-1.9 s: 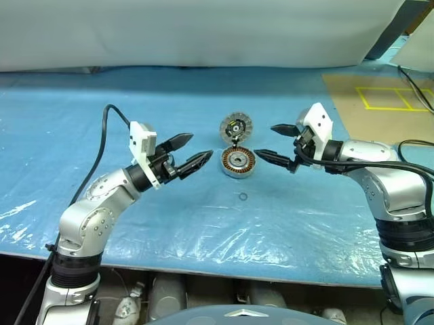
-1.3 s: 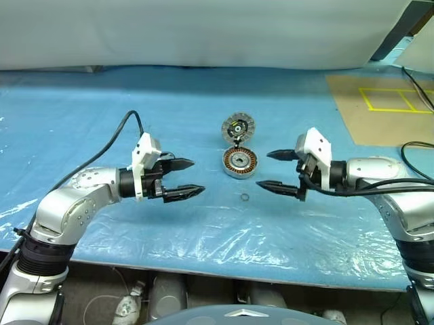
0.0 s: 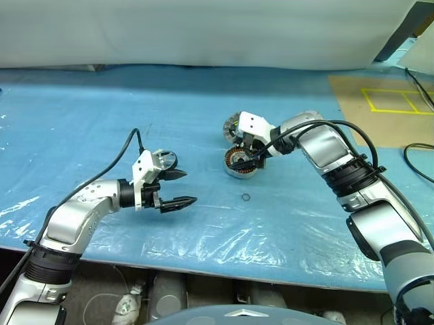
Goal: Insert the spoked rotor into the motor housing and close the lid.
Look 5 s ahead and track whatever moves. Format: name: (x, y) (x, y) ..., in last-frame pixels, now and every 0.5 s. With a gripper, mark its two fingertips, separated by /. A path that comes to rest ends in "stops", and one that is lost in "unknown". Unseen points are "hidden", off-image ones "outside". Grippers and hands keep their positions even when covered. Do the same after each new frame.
motor housing with copper coils: (241, 162) (239, 162) (239, 161) (239, 161) (237, 163) (230, 173) (222, 183) (216, 191) (217, 193) stops
round metal lid: (239, 128) (238, 128) (238, 128) (238, 128) (238, 130) (230, 138) (222, 146) (210, 155) (205, 158) stops
left gripper: (188, 174)/(197, 198) (189, 176)/(199, 201) (191, 177)/(201, 202) (192, 178)/(203, 203) (194, 178)/(205, 203) (193, 176)/(204, 201) (191, 175)/(202, 199) (190, 173)/(202, 197) (191, 171)/(203, 196) (193, 177)/(205, 203) (195, 178)/(206, 205)
right gripper: (233, 142)/(229, 167) (234, 148)/(235, 175) (233, 152)/(237, 178) (234, 155)/(237, 177) (232, 160)/(235, 177) (225, 171)/(229, 188) (217, 182)/(222, 198) (209, 188)/(217, 212) (217, 178)/(218, 204) (247, 168)/(241, 191) (255, 180)/(246, 200)

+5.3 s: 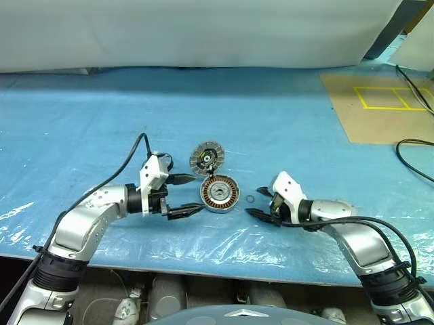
small ring washer: (250, 198) (250, 198) (248, 192) (239, 183) (227, 188) (220, 190) stops
left gripper: (197, 177)/(206, 206) (195, 181)/(204, 208) (195, 181)/(205, 208) (196, 181)/(205, 209) (197, 182)/(206, 211) (198, 183)/(207, 214) stops
right gripper: (256, 190)/(245, 209) (252, 191)/(245, 205) (247, 186)/(244, 194) (238, 178)/(235, 186) (226, 183)/(225, 191) (219, 185)/(219, 194) (218, 184)/(217, 193) (217, 183)/(217, 193) (217, 177)/(216, 191) (216, 174)/(215, 186) (214, 180)/(214, 183)

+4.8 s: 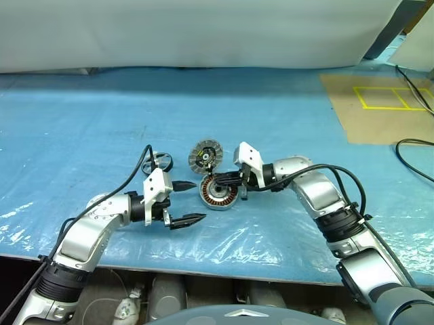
right gripper: (214, 178)/(214, 182) (213, 182)/(213, 186) (208, 177)/(208, 180) (207, 176)/(207, 179) (211, 184)/(211, 188) (208, 171)/(208, 173) (212, 181)/(212, 184) (215, 184)/(216, 188) (208, 159)/(208, 162) (216, 185)/(216, 188) (216, 186)/(216, 190)

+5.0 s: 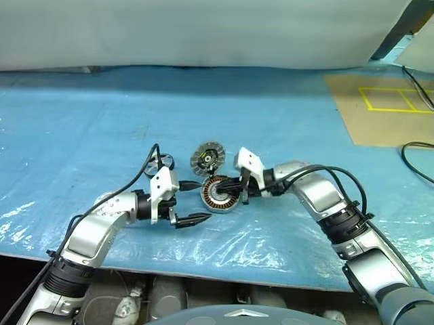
left gripper: (202, 186)/(212, 215) (202, 186)/(212, 215) (201, 186)/(211, 215) (202, 185)/(211, 214) (192, 175)/(201, 204) (153, 140)/(165, 163) (159, 145)/(164, 170) (165, 150)/(163, 176) (167, 149)/(164, 174) (168, 152)/(166, 174) (169, 159)/(167, 173)
right gripper: (216, 186)/(216, 190) (208, 165)/(208, 168) (215, 192)/(215, 195) (215, 179)/(215, 182) (219, 179)/(219, 182) (225, 178)/(225, 182) (229, 184)/(229, 187) (234, 190)/(234, 192) (235, 187)/(235, 190) (237, 185)/(237, 188) (237, 183)/(237, 186)

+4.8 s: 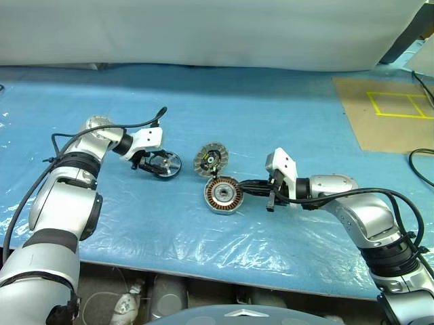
spoked rotor: (165, 165) (167, 171) (169, 178) (173, 182) (205, 180) (218, 184) (221, 186) (222, 186) (220, 186) (219, 187) (222, 190)
left gripper: (169, 156)/(167, 171) (170, 163)/(168, 177) (171, 169)/(168, 182) (174, 173)/(171, 186) (202, 171)/(203, 184) (214, 175)/(218, 188) (217, 177)/(221, 190) (218, 178)/(222, 190) (216, 178)/(220, 190) (216, 179)/(220, 191) (214, 168)/(223, 185)
right gripper: (237, 184)/(237, 188) (238, 180)/(238, 183) (238, 176)/(238, 179) (241, 173)/(241, 175) (247, 174)/(246, 176) (253, 174)/(252, 176) stops

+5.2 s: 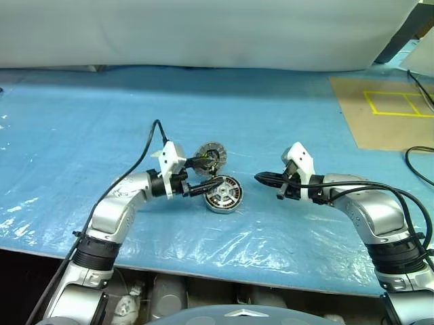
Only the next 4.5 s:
round metal lid: (210, 159) (210, 160) (210, 160) (210, 160) (211, 160) (210, 160) (216, 163) (221, 167) (226, 186) (224, 193)
left gripper: (213, 160)/(224, 180) (205, 172)/(215, 193) (198, 184)/(206, 205) (195, 175)/(205, 196) (184, 160)/(195, 173) (188, 142)/(198, 154) (210, 148)/(215, 155) (231, 154)/(232, 156) (242, 173)/(242, 176) (238, 188)/(238, 191)
right gripper: (255, 176)/(254, 178) (240, 180)/(240, 183) (226, 184)/(225, 187) (219, 183)/(219, 186) (231, 184)/(231, 187) (237, 183)/(237, 186) (242, 181)/(242, 184) (248, 179)/(248, 182) (263, 181)/(263, 183) (258, 178)/(258, 180)

